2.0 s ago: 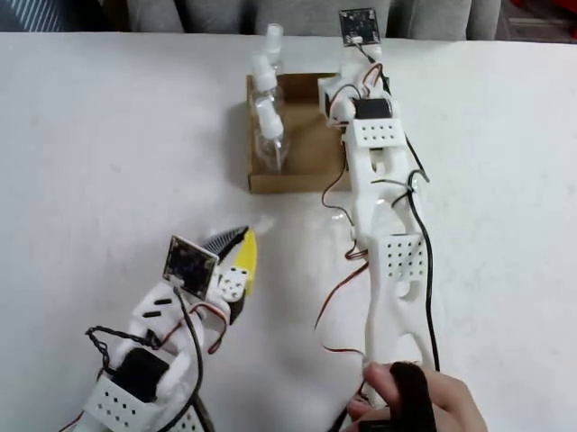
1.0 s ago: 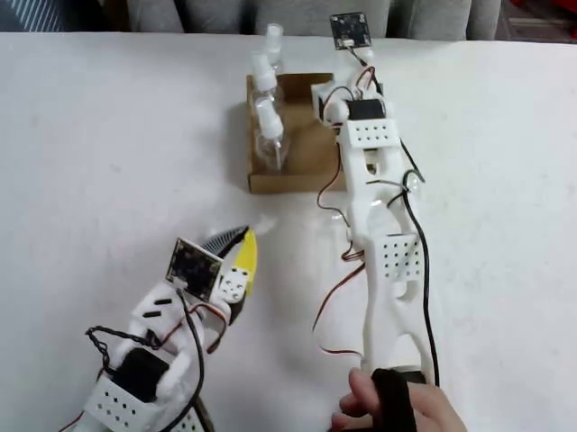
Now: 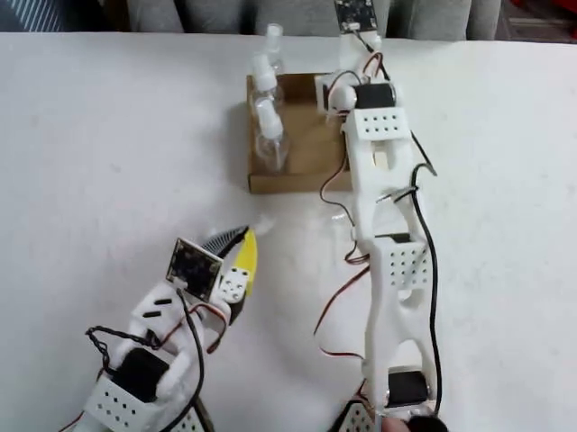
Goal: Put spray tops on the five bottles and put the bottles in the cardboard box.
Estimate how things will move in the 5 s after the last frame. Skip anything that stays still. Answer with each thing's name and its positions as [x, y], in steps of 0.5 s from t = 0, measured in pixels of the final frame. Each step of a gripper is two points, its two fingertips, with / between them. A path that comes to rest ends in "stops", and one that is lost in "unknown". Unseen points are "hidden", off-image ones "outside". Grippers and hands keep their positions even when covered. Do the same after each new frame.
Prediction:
clear plastic bottle: [375, 208] [375, 208] [375, 208] [375, 208] [375, 208] [375, 208] [375, 208] [379, 248] [374, 292] [357, 290] [350, 289]
left gripper: [248, 227]/[252, 229] [244, 225]/[248, 227] [227, 223]/[231, 226] [195, 239]/[199, 240] [183, 251]/[188, 251] stops
right gripper: [332, 86]/[366, 84] [364, 79]/[398, 77] [427, 95]/[463, 98] [436, 157]/[471, 164] [439, 193]/[473, 199] [426, 170]/[460, 167] [403, 160]/[436, 149] [404, 215]/[432, 205] [414, 258]/[439, 243] [404, 285]/[427, 258] [383, 295]/[402, 262]

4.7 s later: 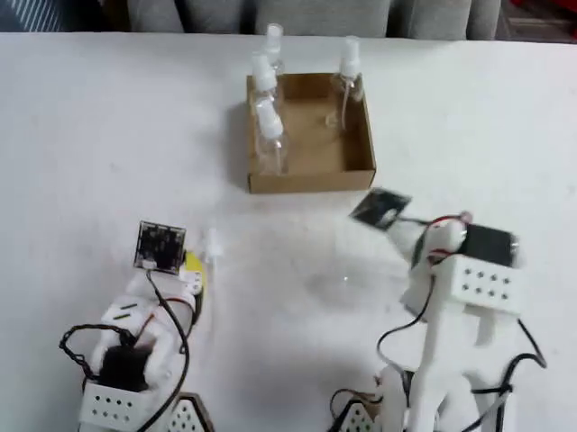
clear plastic bottle: [350, 290] [350, 288] [350, 286] [353, 284] [357, 283] [367, 286] [380, 294] [387, 298] stops
left gripper: [183, 251]/[188, 251] [183, 251]/[188, 251] [183, 251]/[188, 251] [183, 251]/[188, 251] [183, 251]/[188, 251] [183, 251]/[188, 251] [183, 251]/[188, 251] [173, 252]/[178, 252] [154, 240]/[166, 238] [164, 234]/[188, 233] [195, 236]/[231, 238]
right gripper: [400, 296]/[423, 264] [372, 295]/[388, 261] [343, 293]/[353, 259] [341, 297]/[345, 263] [341, 301]/[343, 268] [352, 281]/[363, 252] [362, 274]/[390, 261] [367, 274]/[402, 269] stops

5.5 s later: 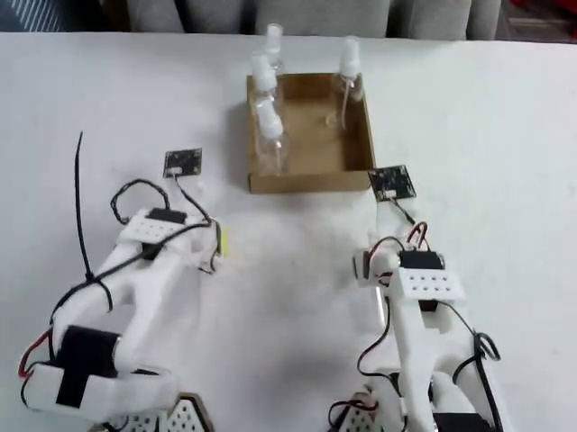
clear plastic bottle: [388, 298] [387, 297] hidden [288, 203] [274, 214] [270, 228] [274, 234] [271, 237] stops
white spray top with tube: [203, 263] [200, 261] hidden [86, 154] [77, 108] [112, 34] [206, 47] [198, 113] [210, 123] [217, 141] [235, 166]
left gripper: [195, 245]/[221, 245] [195, 242]/[213, 243] [139, 188]/[162, 184] [70, 153]/[104, 138] [56, 106]/[98, 87] [94, 31]/[145, 15] [190, 45]/[235, 35] [172, 103]/[219, 96] [188, 114]/[232, 107] [198, 136]/[239, 129] [220, 160]/[256, 158]
right gripper: [369, 274]/[402, 271] [366, 272]/[399, 267] [318, 208]/[352, 194] [259, 199]/[293, 179] [241, 205]/[272, 184] [236, 219]/[265, 198] [239, 227]/[269, 205] [237, 230]/[266, 209] stops

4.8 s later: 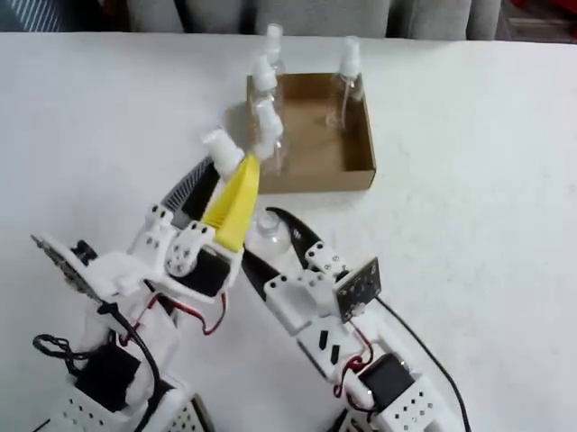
clear plastic bottle: [271, 238] [271, 239] [272, 239] [272, 242] [272, 242] [272, 243] [272, 243] [272, 243] [274, 242] [285, 238] [320, 212]
white spray top with tube: [231, 161] [242, 173] [255, 180] [261, 196] [259, 203] [259, 207] [267, 224] [269, 224] [271, 222] [282, 214] [327, 191]
left gripper: [215, 156]/[252, 153] [227, 167]/[262, 166] [241, 177]/[275, 176] [248, 191]/[279, 194] [245, 197]/[278, 203] [246, 202]/[280, 209] [251, 204]/[300, 226] [239, 216]/[289, 238] [207, 228]/[250, 244] [170, 220]/[176, 222] [184, 239]/[188, 239]
right gripper: [237, 230]/[267, 209] [237, 231]/[267, 211] [237, 232]/[268, 211] [237, 236]/[270, 214] [236, 236]/[270, 214] [236, 238]/[270, 216] [237, 237]/[271, 215] [238, 237]/[271, 215] [240, 235]/[274, 214] [251, 227]/[288, 209] [290, 197]/[332, 186]

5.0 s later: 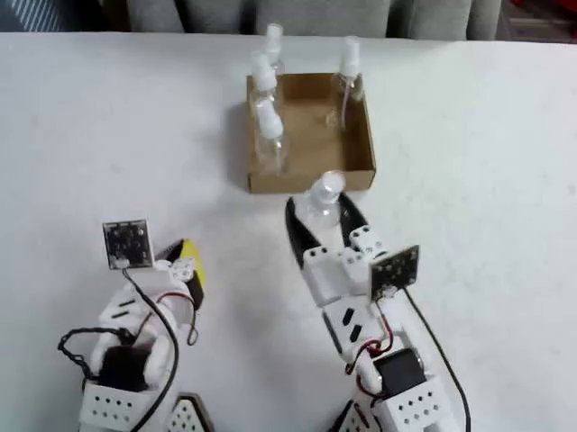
clear plastic bottle: [320, 212] [313, 188] [287, 170] [296, 197] [308, 216] [301, 221] [286, 219] [270, 215] [279, 208] [336, 177] hidden
white spray top with tube: [327, 191] [323, 165] [293, 136] [302, 168] [318, 204] [311, 210] [299, 213] [286, 215] [295, 209] [343, 168] hidden
left gripper: [184, 239]/[188, 239] [222, 243]/[226, 246] [290, 266]/[295, 269] [283, 251]/[288, 255] [280, 247]/[284, 252] [259, 233]/[262, 236] [256, 235]/[259, 238] [257, 240]/[262, 243] [255, 245]/[259, 248] [233, 256]/[238, 257] [192, 242]/[196, 242]
right gripper: [290, 197]/[332, 186] [283, 176]/[327, 168] [253, 153]/[300, 143] [265, 186]/[310, 174] [277, 199]/[312, 184] [269, 207]/[302, 190] [256, 206]/[288, 189] [242, 202]/[273, 186] [253, 193]/[285, 178] [317, 148]/[352, 141] [348, 124]/[380, 119]

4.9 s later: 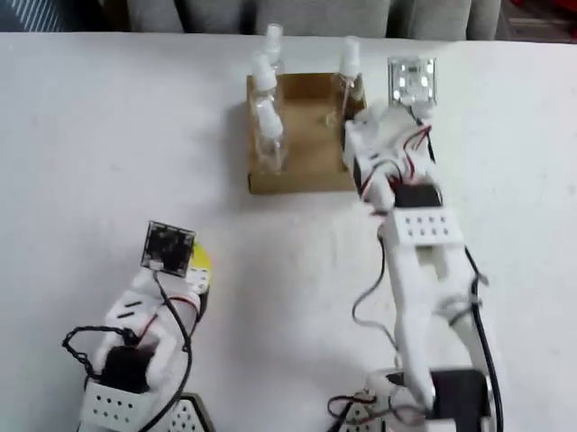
right gripper: [349, 122]/[381, 117] [345, 130]/[377, 125] [340, 137]/[372, 133] [336, 144]/[367, 140] [336, 144]/[367, 140] [334, 144]/[364, 140] [332, 145]/[363, 141] [330, 148]/[361, 144] [326, 147]/[363, 142] [326, 140]/[366, 135] [339, 113]/[380, 108]

